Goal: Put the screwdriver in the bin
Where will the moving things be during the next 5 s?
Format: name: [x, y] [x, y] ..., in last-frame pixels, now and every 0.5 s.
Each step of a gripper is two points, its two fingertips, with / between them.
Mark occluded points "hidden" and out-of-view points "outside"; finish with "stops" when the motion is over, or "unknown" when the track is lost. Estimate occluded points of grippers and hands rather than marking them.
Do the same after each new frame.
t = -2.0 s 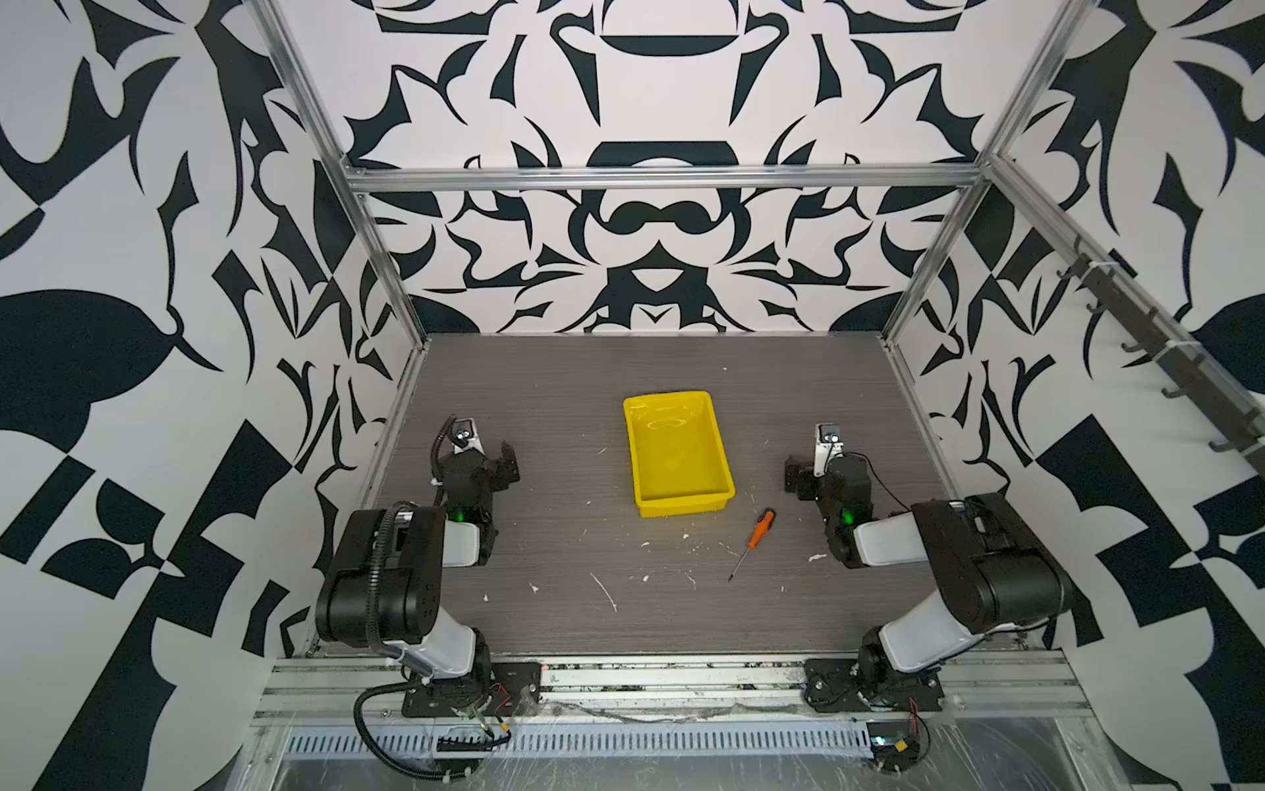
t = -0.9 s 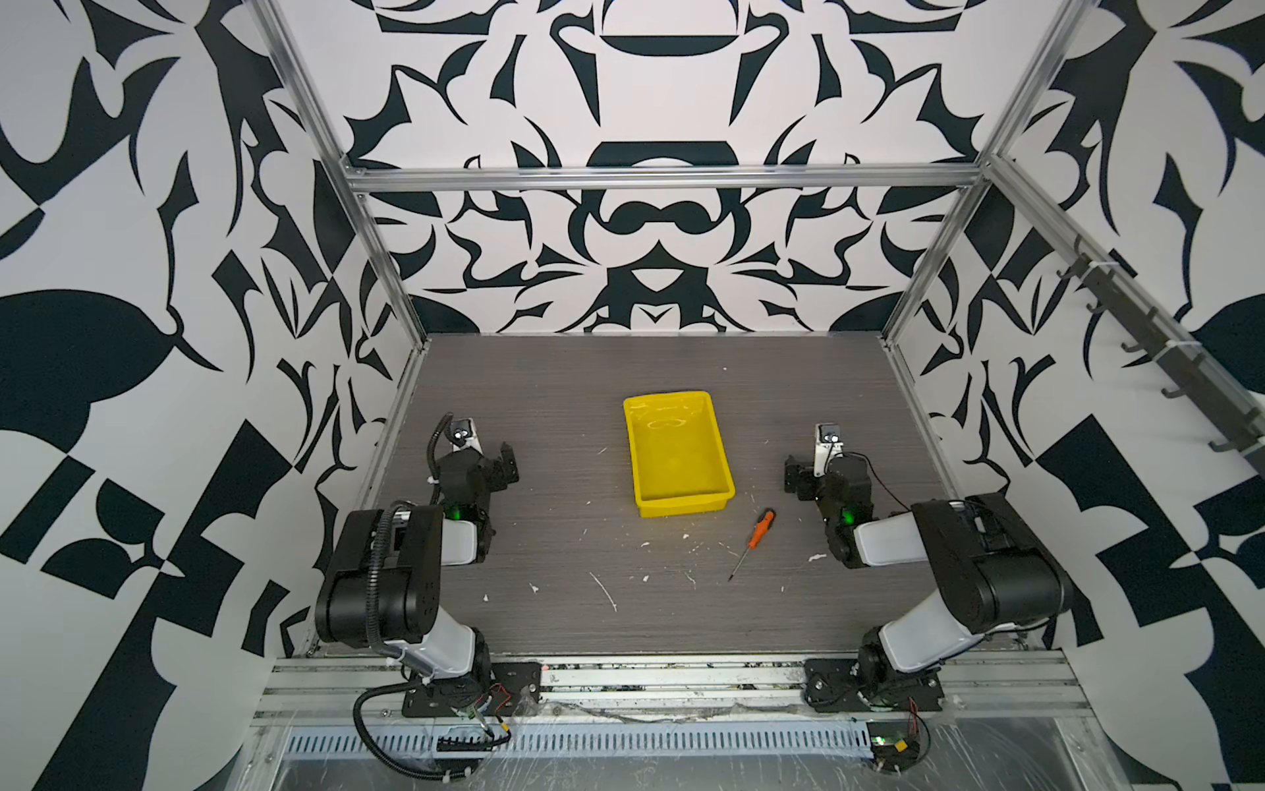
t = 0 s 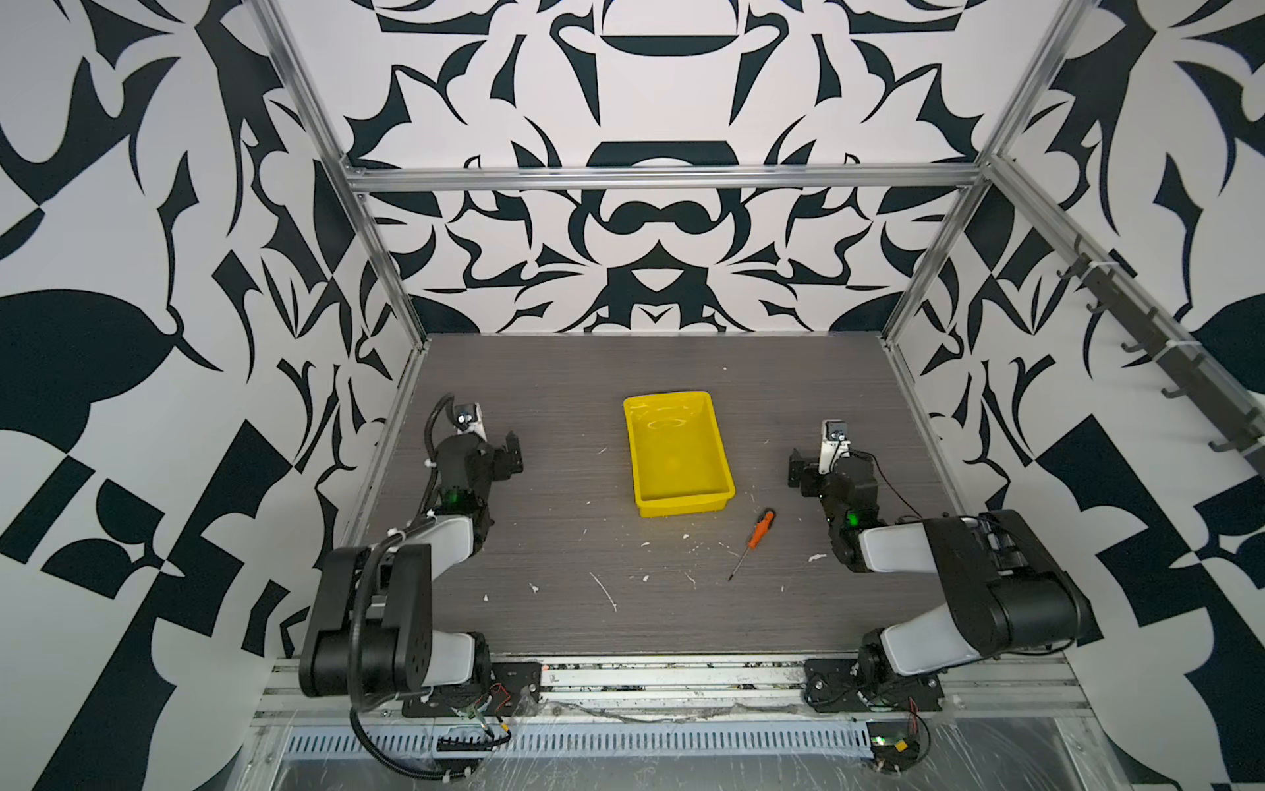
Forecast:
left gripper: [449, 437]/[512, 433] [565, 421]/[599, 417] [541, 440]/[579, 435] [528, 458]/[563, 450] stops
right gripper: [795, 451]/[862, 453] [803, 449]/[872, 455] [824, 452]/[878, 466] [828, 465]/[870, 486] [778, 494]/[816, 518] [754, 515]/[790, 538] [753, 523]/[784, 543] [753, 524]/[778, 542] [754, 524]/[774, 540] [758, 527]/[771, 540] [759, 520]/[770, 529]

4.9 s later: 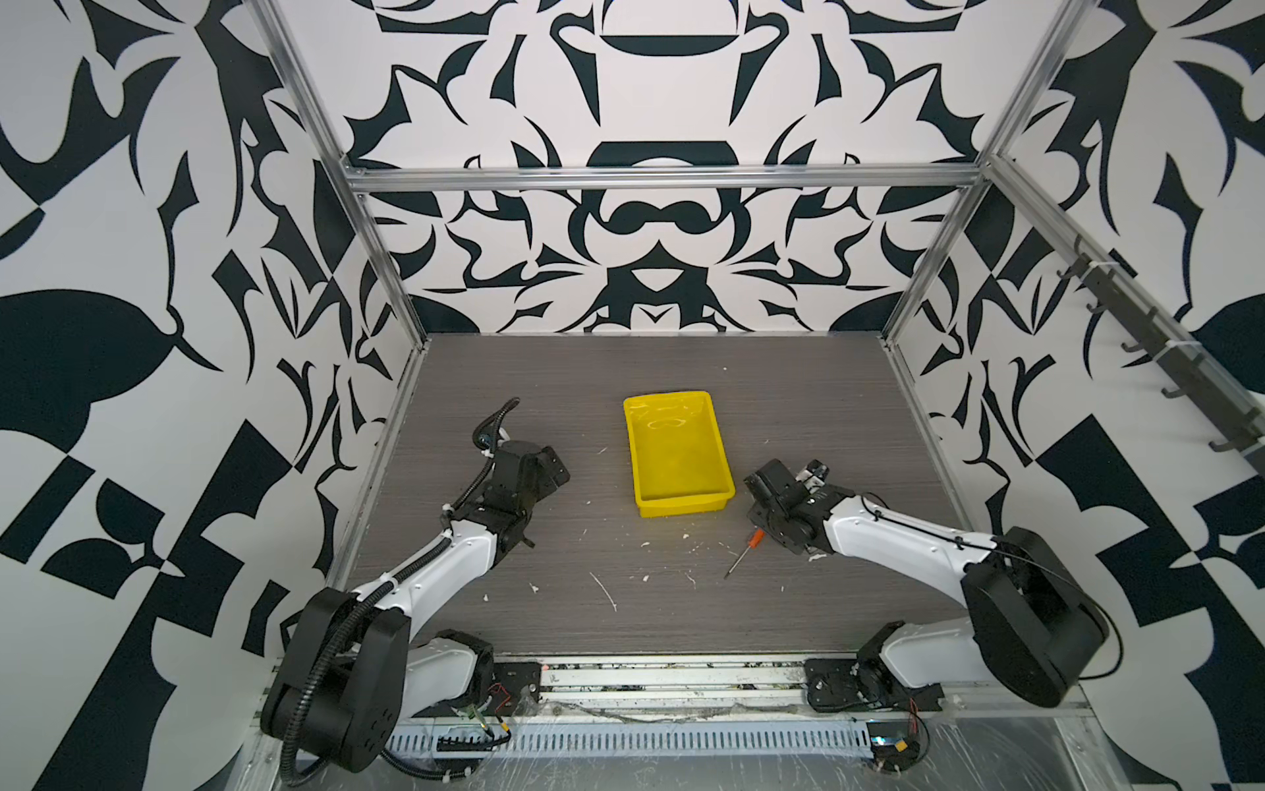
orange-handled screwdriver: [753, 542] [765, 523] [741, 456] [685, 446] [674, 455] [674, 458] [681, 461] stops
right gripper: [757, 522]/[769, 532] [769, 505]/[781, 513] [740, 438]/[754, 444] [678, 428]/[693, 431] [666, 437]/[682, 437] [663, 439]/[685, 439] [657, 432]/[695, 432] [677, 422]/[723, 424] [720, 438]/[779, 441] [745, 462]/[808, 440] [788, 451]/[855, 444]

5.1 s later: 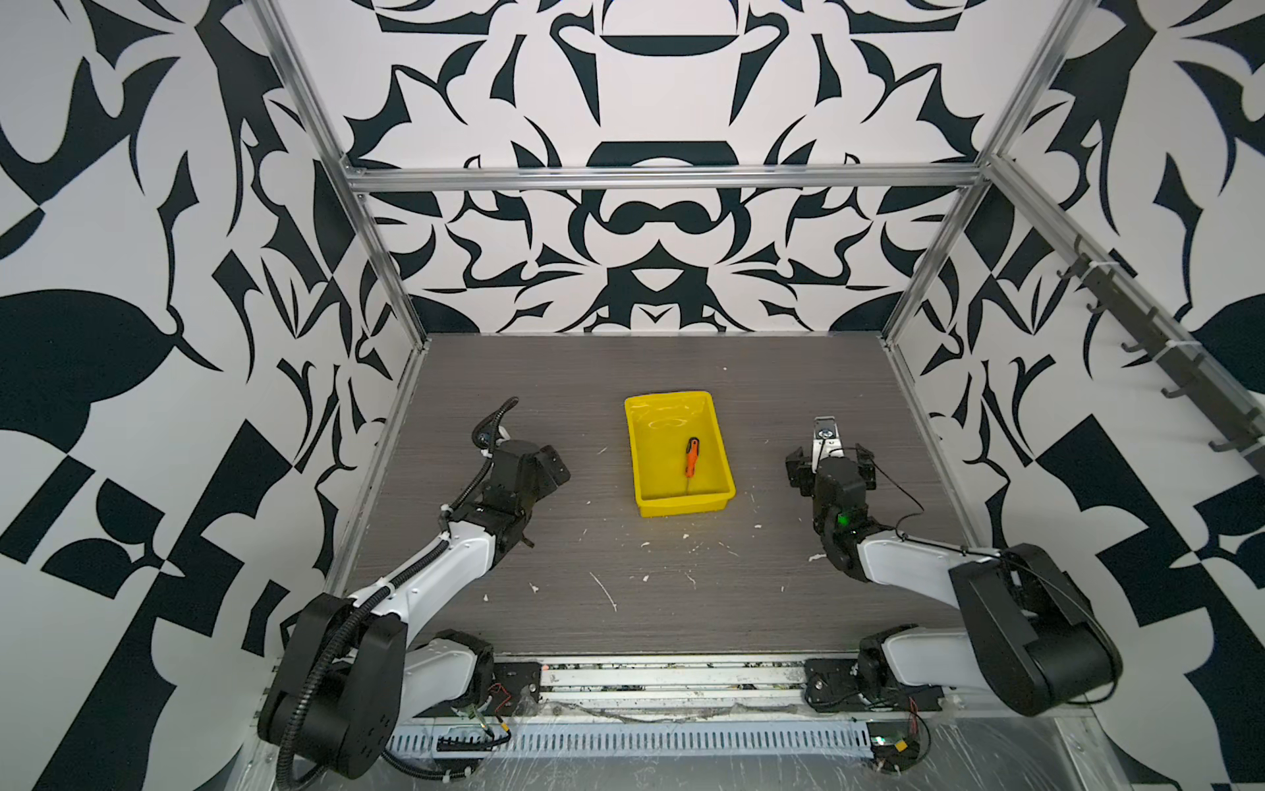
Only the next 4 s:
left gripper: [526, 467]/[559, 459] [524, 467]/[559, 457] [503, 458]/[548, 447] [465, 443]/[526, 429] [425, 477]/[488, 459] [423, 471]/[488, 451] [428, 462]/[492, 446] [433, 456]/[495, 442] [437, 451]/[498, 439]

